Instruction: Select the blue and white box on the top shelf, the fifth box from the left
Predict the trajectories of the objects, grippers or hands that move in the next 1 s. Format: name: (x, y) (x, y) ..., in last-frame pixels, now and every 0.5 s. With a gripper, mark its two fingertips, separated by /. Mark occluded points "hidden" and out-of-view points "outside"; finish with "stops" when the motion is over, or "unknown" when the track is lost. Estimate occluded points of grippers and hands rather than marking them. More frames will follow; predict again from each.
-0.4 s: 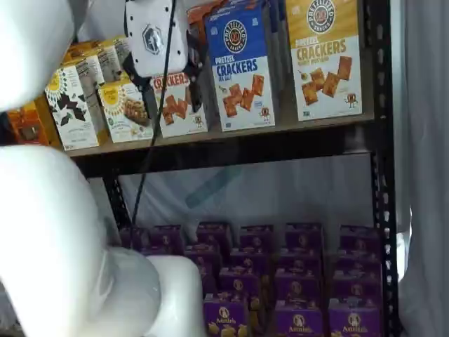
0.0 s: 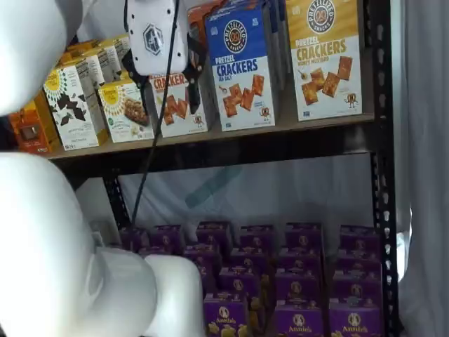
robot gripper: (147, 116)/(193, 114) (166, 92)/(208, 84) (176, 62)/(217, 53)

